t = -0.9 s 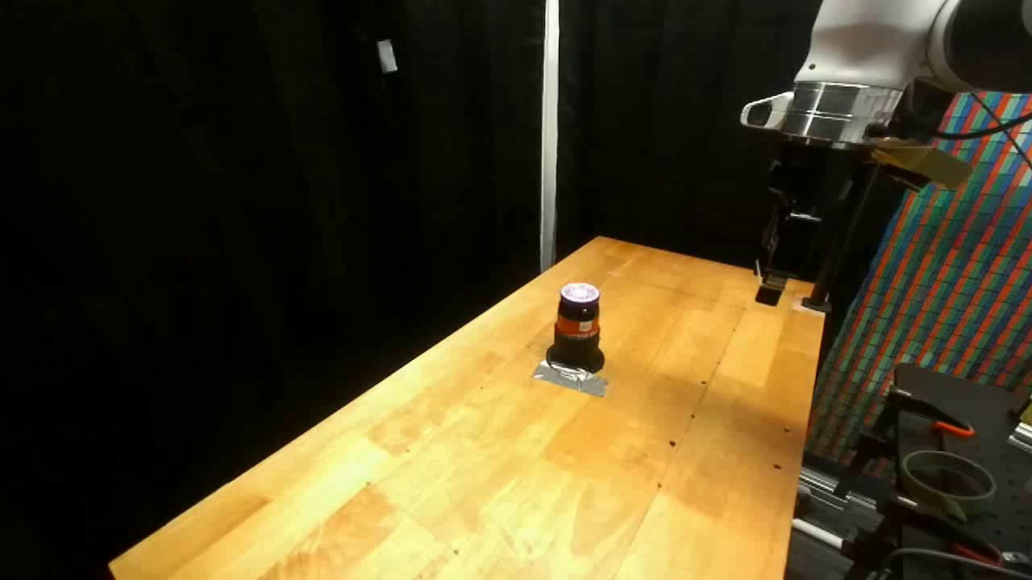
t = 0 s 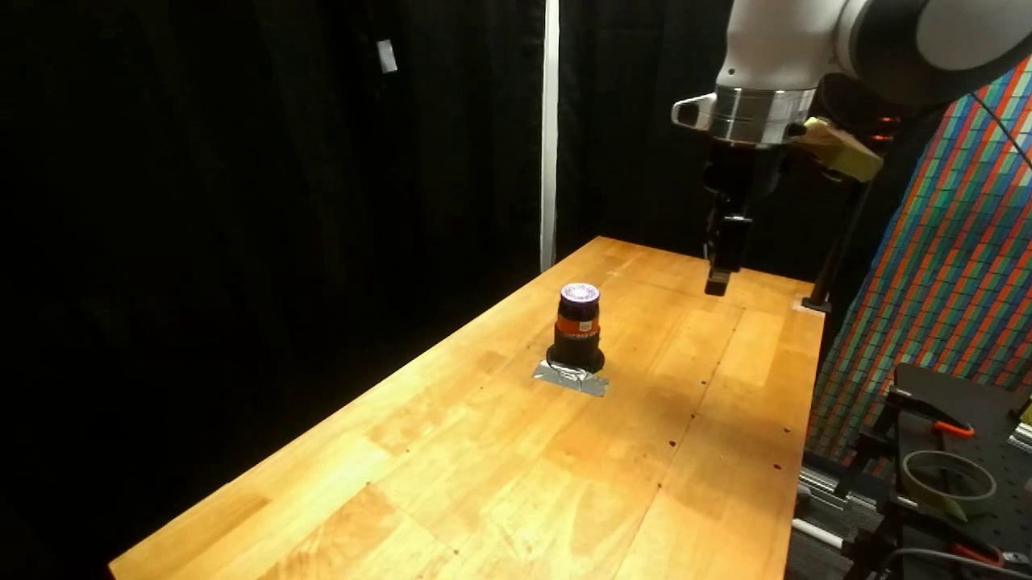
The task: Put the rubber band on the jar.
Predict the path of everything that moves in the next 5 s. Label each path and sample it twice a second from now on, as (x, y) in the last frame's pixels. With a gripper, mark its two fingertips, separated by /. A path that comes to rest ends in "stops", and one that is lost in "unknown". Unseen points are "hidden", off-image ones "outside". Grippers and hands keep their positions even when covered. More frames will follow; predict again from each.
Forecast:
thin rubber band: (714, 269) (649, 274) (584, 280) (571, 283) (568, 290) (569, 296) (573, 301) (584, 305) stops
gripper: (711, 258)/(714, 291) (626, 266)/(621, 298) (584, 274)/(573, 302) (575, 279)/(562, 304) (573, 282)/(559, 307) (572, 292)/(558, 317) (581, 291)/(567, 316) (602, 296)/(588, 317) (619, 307)/(606, 328) (611, 310)/(606, 320) (614, 306)/(614, 307)

